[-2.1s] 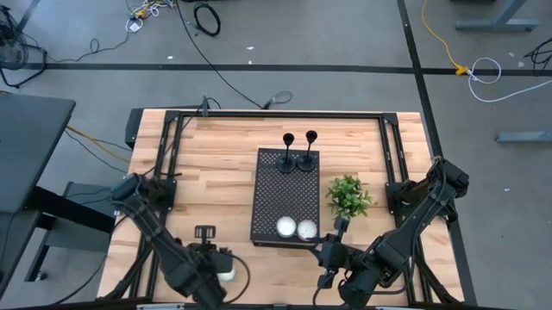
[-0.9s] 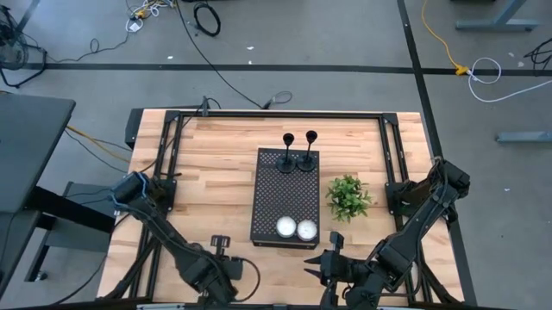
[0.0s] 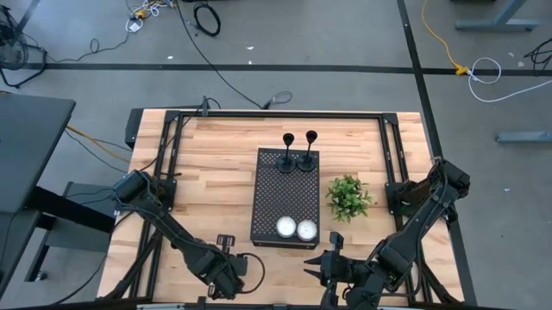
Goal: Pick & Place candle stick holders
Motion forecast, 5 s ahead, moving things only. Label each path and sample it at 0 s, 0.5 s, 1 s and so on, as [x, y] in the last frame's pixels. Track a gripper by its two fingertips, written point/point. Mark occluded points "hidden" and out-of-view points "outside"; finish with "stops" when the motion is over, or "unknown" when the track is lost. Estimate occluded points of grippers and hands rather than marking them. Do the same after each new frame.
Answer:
robot's left gripper: [229, 269]/[229, 269] [230, 266]/[229, 272] [232, 263]/[231, 271] [233, 263]/[232, 271] [233, 262]/[233, 271] [233, 264]/[233, 270] [233, 266]/[233, 267] [232, 267]/[232, 267] [231, 266]/[231, 266] [242, 249]/[242, 249] [255, 224]/[255, 224]

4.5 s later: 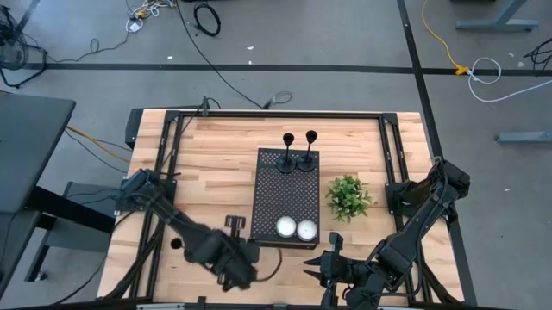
robot's left gripper: [242, 249]/[242, 249] [255, 224]/[255, 224] [265, 217]/[265, 217] [266, 217]/[266, 217] [266, 217]/[266, 218] [267, 212]/[267, 218] [258, 213]/[258, 223] [231, 237]/[230, 249] [202, 257]/[201, 268] [178, 264]/[179, 274] [171, 247]/[175, 255]

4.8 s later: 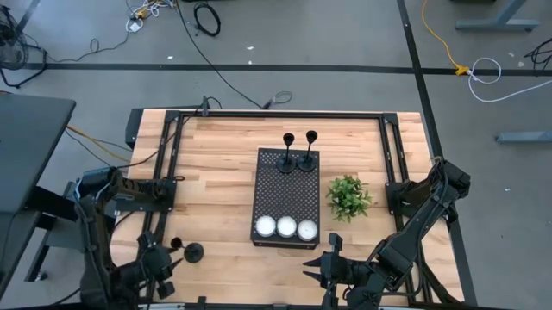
black candlestick holder: [188, 250] [188, 250] [188, 250] [188, 250] [188, 250] [187, 248] [191, 239] [200, 225] [208, 211] [228, 191] [248, 171]
robot's left gripper: [174, 252]/[178, 261] [171, 247]/[176, 255] [175, 245]/[180, 253] [179, 240]/[186, 252] [186, 236]/[193, 247] [187, 239]/[191, 244] [190, 240]/[194, 245] [196, 237]/[200, 243] [209, 214]/[212, 221] [231, 184]/[234, 191] [252, 161]/[255, 167]

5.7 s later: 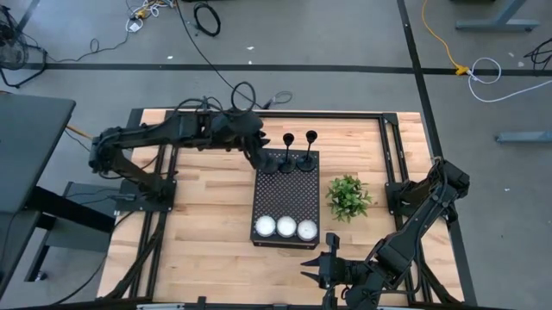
robot's left gripper: [267, 137]/[270, 142] [269, 137]/[272, 142] [266, 134]/[269, 139] [270, 134]/[274, 140] [271, 133]/[276, 140] [262, 126]/[270, 139] [233, 131]/[239, 145] [216, 168]/[220, 182] [217, 188]/[220, 204] [221, 186]/[223, 200] [230, 181]/[231, 195]
robot's right gripper: [300, 272]/[301, 265] [300, 272]/[301, 266] [300, 272]/[300, 265] [300, 272]/[300, 265] [300, 272]/[300, 265] [300, 272]/[300, 265] [300, 271]/[301, 264] [302, 249]/[304, 243] [339, 189]/[343, 184] [362, 159]/[365, 157] [374, 131]/[378, 130]

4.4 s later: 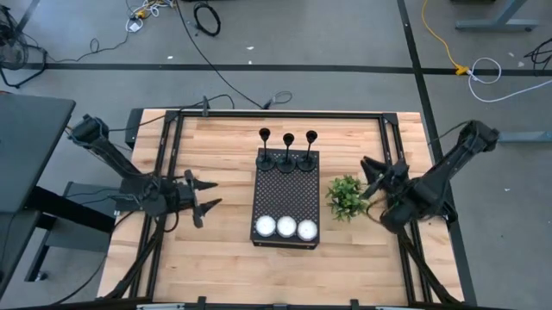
robot's left gripper: [219, 186]/[222, 201] [228, 181]/[230, 195] [232, 186]/[232, 200] [232, 188]/[231, 202] [232, 189]/[231, 202] [228, 188]/[226, 204] [229, 191]/[226, 204] [222, 188]/[216, 200] [202, 178]/[193, 191] [216, 178]/[214, 192] [217, 175]/[214, 188]
robot's right gripper: [359, 162]/[363, 159] [376, 133]/[380, 131] [354, 141]/[357, 137] [330, 164]/[332, 160] [342, 166]/[343, 162] [349, 161]/[351, 157] [351, 157]/[353, 153] stops

